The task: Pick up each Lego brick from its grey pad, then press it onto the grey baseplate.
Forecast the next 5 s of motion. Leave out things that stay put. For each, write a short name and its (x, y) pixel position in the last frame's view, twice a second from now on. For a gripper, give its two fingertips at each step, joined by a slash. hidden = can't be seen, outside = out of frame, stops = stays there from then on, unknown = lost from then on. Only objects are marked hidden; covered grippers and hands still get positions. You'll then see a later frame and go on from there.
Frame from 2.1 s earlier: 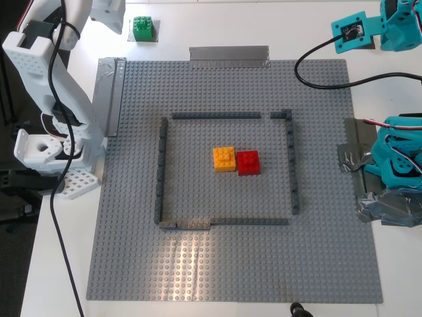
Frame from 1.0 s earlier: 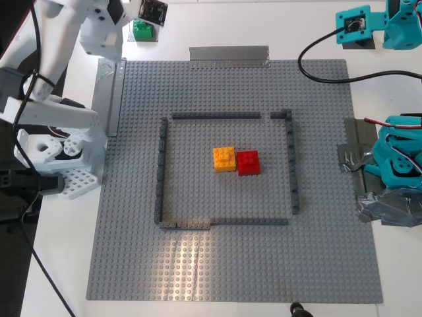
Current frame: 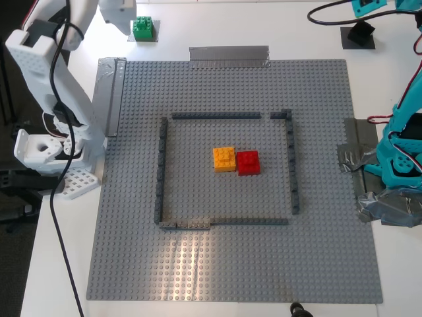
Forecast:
robot's left gripper: (396, 11)/(396, 11) (392, 24)/(389, 21) (381, 17)/(371, 7) (377, 20)/(364, 11) (370, 28)/(356, 19) (369, 22)/(355, 14) (367, 30)/(354, 22) (369, 31)/(357, 22) (369, 31)/(358, 22) (367, 28)/(356, 20) (364, 34)/(353, 25)
robot's right gripper: (129, 34)/(129, 34) (135, 25)/(135, 21) (143, 24)/(143, 12) (144, 24)/(145, 12) (142, 29)/(143, 17) (145, 27)/(146, 15) (142, 26)/(143, 13) (142, 28)/(143, 15) (142, 30)/(143, 23) (142, 21)/(143, 16) (149, 25)/(150, 20)

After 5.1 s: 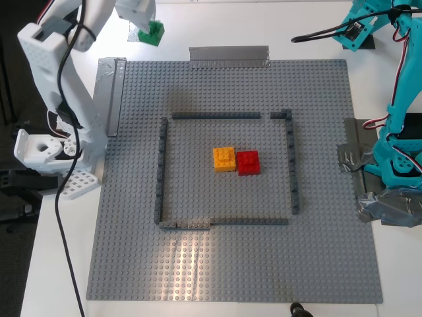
green Lego brick: (151, 33) (163, 79) (176, 126) (188, 163) (197, 165) (198, 164) (199, 161) (203, 161) stops
black Lego brick: (361, 33) hidden hidden hidden (306, 74) (293, 109) (291, 142) (289, 151) (286, 158) (283, 158) (279, 158)
robot's left gripper: (364, 33)/(353, 25) (364, 32)/(360, 28) (370, 25)/(365, 22) (340, 64)/(334, 63) (310, 70)/(304, 67) (298, 103)/(292, 101) (305, 151)/(298, 149) (293, 161)/(287, 160) (289, 163)/(283, 161) (281, 154)/(275, 152) (281, 154)/(275, 152)
robot's right gripper: (149, 32)/(152, 27) (147, 86)/(154, 83) (160, 137)/(167, 137) (181, 159)/(188, 159) (191, 163)/(198, 162) (192, 160)/(199, 160) (192, 158)/(198, 158) (195, 159)/(201, 159) (199, 159)/(205, 158) (197, 160)/(210, 158) (196, 151)/(214, 148)

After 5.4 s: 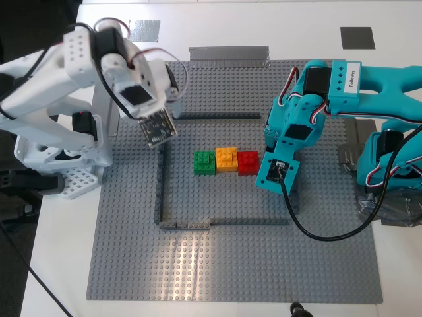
robot's left gripper: (279, 153)/(273, 151) (278, 157)/(272, 155) (275, 157)/(269, 155) (275, 157)/(269, 155) (277, 161)/(271, 159) (274, 161)/(268, 159) (274, 162)/(268, 160) (275, 162)/(269, 160) (275, 161)/(261, 157) (282, 156)/(265, 151) (285, 95)/(283, 94)
robot's right gripper: (176, 120)/(180, 119) (128, 79)/(128, 78) (130, 36)/(130, 36) (125, 23)/(125, 22) (120, 28)/(121, 28) (123, 32)/(123, 32) (126, 30)/(126, 30) (125, 23)/(126, 23) (125, 27)/(125, 27) (124, 30)/(124, 29) (123, 31)/(123, 31)

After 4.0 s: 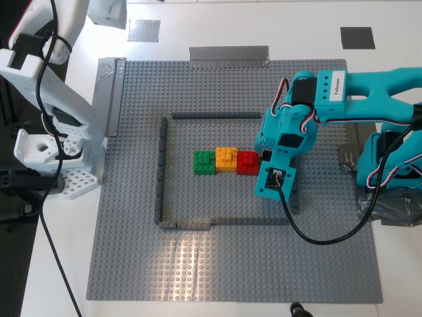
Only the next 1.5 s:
robot's left gripper: (275, 161)/(261, 157) (282, 156)/(265, 151) (285, 95)/(283, 94) (346, 20)/(346, 20)

